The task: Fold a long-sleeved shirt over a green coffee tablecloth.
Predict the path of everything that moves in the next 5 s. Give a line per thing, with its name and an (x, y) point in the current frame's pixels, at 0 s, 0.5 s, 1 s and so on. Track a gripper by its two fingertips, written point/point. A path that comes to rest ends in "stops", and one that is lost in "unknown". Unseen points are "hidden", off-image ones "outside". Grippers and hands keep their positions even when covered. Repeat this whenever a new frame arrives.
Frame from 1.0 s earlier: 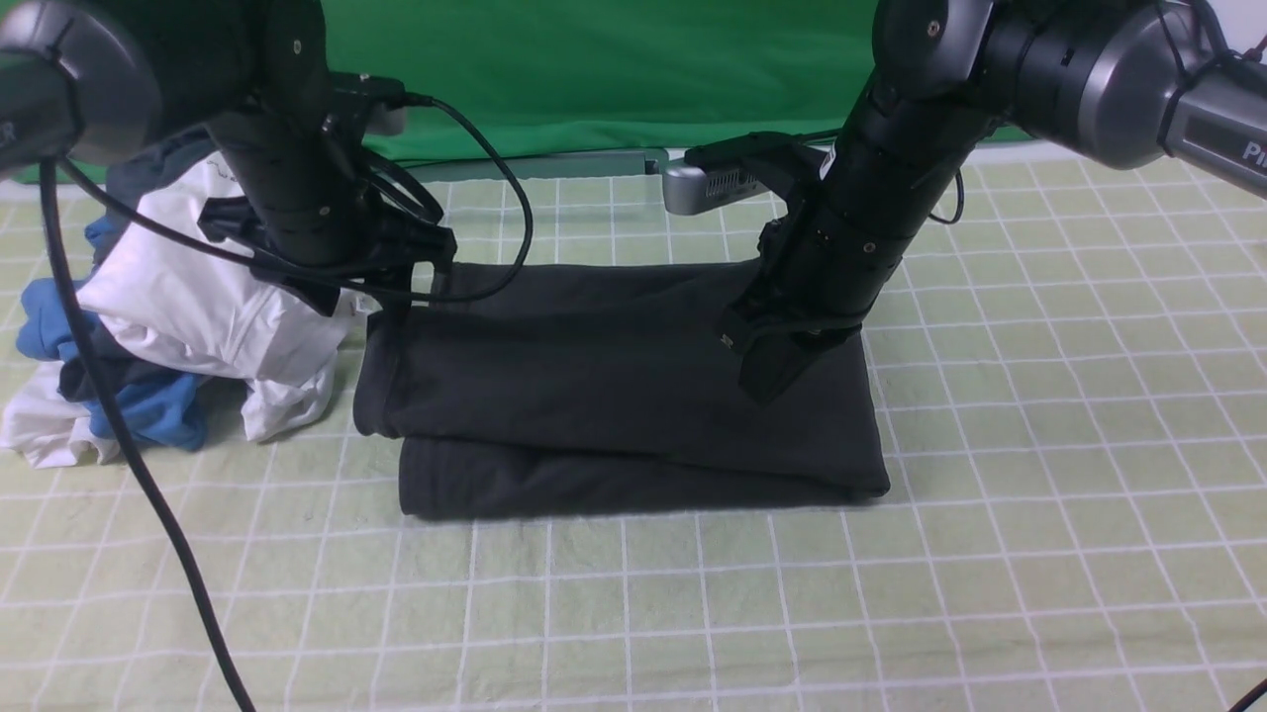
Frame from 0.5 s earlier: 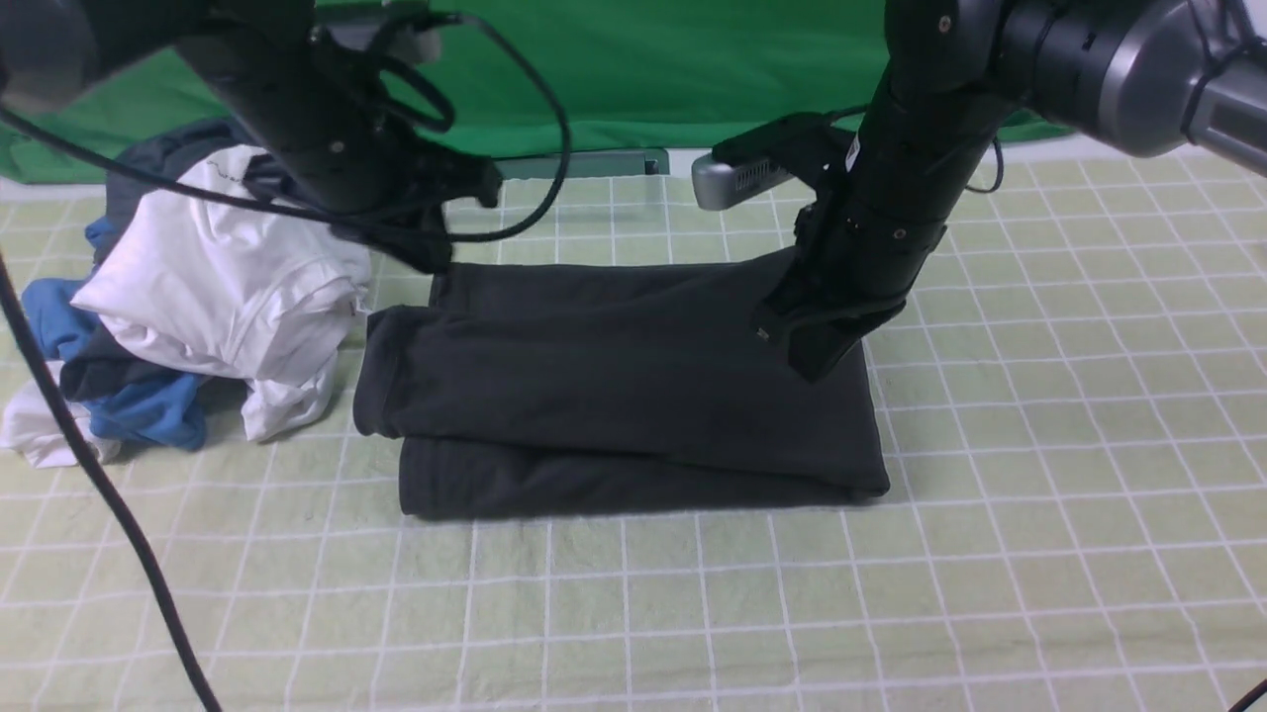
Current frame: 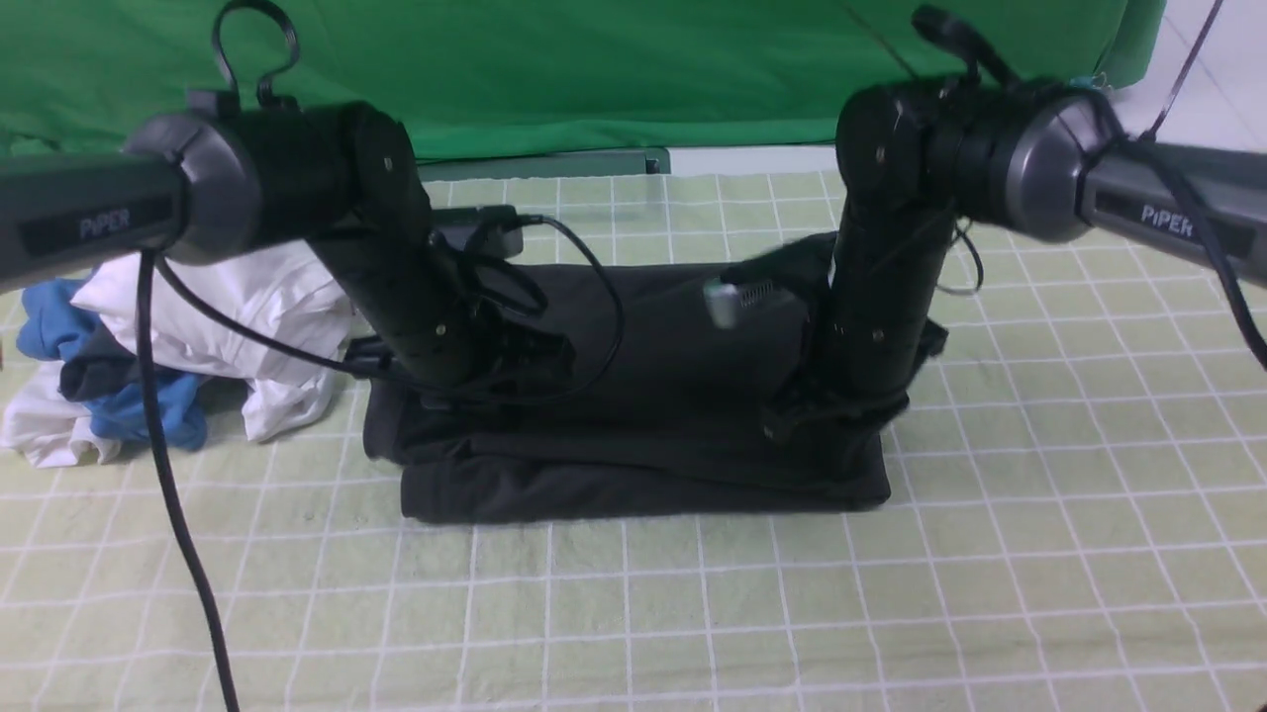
robot's left gripper: (511, 429)/(512, 429) (453, 276)/(455, 277) (121, 153)/(123, 153) (41, 458)/(44, 458) (50, 454)/(53, 455) (58, 464)/(61, 465) outside (44, 589)/(48, 589) (53, 599)/(56, 599) stops
robot's right gripper: (828, 471)/(829, 471) (896, 302)/(897, 302) outside outside outside outside outside outside outside outside outside

